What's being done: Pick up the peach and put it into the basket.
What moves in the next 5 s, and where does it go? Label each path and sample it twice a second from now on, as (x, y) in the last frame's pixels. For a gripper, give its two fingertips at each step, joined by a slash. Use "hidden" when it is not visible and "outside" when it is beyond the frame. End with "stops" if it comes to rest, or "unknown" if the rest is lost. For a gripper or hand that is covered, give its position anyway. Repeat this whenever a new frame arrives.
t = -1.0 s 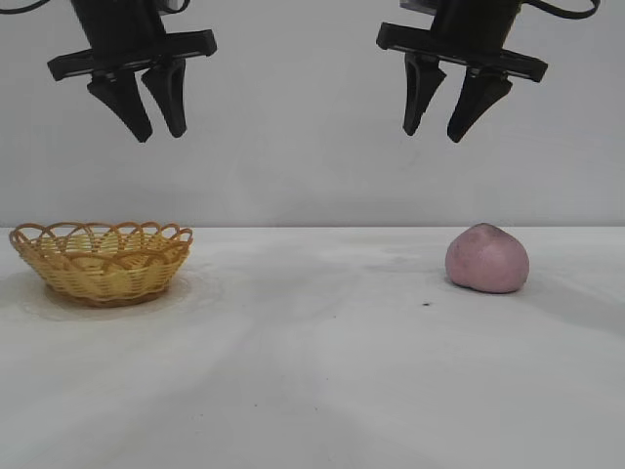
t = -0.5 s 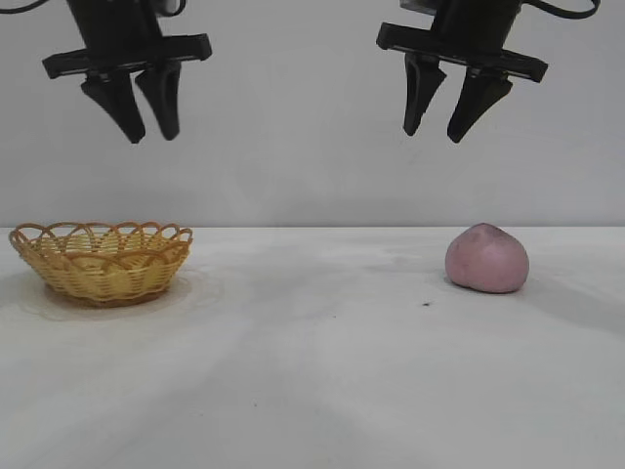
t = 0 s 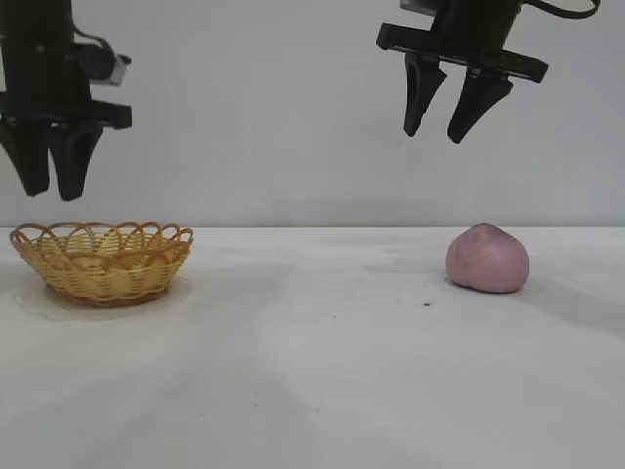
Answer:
yellow wicker basket: (102, 263) (131, 257) (276, 210) (281, 265) (275, 282) stops
left gripper: (37, 193)/(70, 199) (73, 247)/(81, 245) (179, 223)/(190, 207) (165, 272)/(185, 252) (101, 283)/(186, 233) (29, 210)/(121, 163) outside outside outside outside outside
right gripper: (409, 134)/(454, 141) (410, 135)/(455, 142) (412, 138)/(457, 144) (412, 138)/(457, 144) (411, 138)/(456, 144) (411, 140)/(455, 146) (409, 147)/(454, 153) (407, 154)/(452, 160) (411, 156)/(456, 163) (432, 168)/(477, 171) (461, 239)/(486, 233)

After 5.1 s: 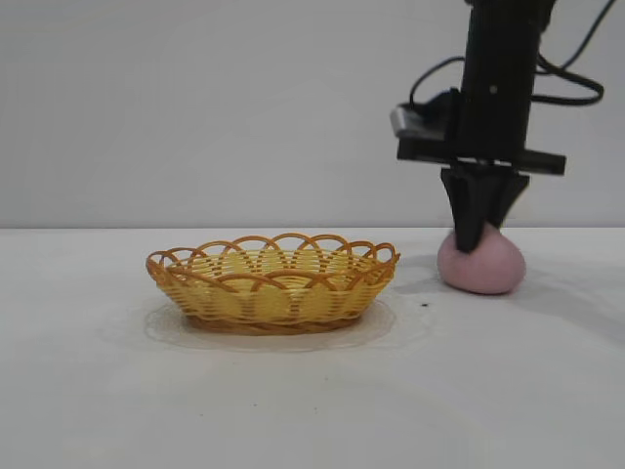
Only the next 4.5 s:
pink peach: (481, 260) (298, 178) (271, 265) stops
right gripper: (466, 251)/(487, 243) (295, 160)/(319, 151) (285, 239)/(324, 233) (401, 182)/(470, 182) (558, 212)/(623, 213) outside outside outside outside outside

